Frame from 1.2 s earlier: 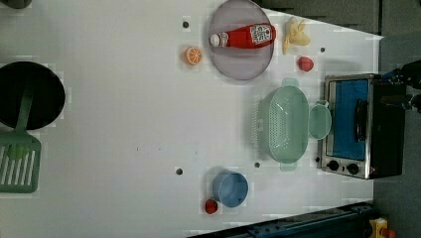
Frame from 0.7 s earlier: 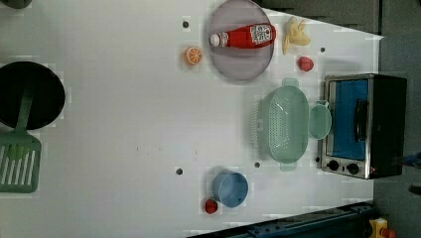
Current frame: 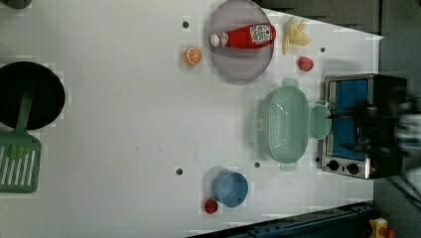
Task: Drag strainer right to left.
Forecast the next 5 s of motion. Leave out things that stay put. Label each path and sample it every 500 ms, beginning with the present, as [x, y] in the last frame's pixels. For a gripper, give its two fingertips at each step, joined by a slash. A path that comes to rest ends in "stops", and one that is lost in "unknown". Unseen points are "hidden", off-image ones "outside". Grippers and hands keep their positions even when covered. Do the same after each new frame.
green strainer: [282, 125] [282, 125] [282, 125] [279, 125] [270, 128] [257, 129] [234, 134] [212, 134] [195, 129] [172, 128] [155, 132]
black robot gripper: [328, 117]/[342, 147] [291, 119]/[299, 146] [269, 117]/[272, 144] [267, 111]/[268, 143] [257, 114]/[257, 148] [241, 115]/[241, 150] [215, 119]/[216, 155] [190, 119]/[190, 155] [169, 114]/[169, 151] [143, 115]/[144, 151] [133, 126]/[135, 160]

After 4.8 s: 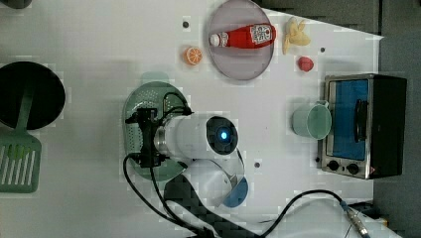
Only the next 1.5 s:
black robot gripper: [126, 122]/[128, 156] [155, 124]/[160, 160] [257, 97]/[267, 133] [388, 77]/[384, 115]

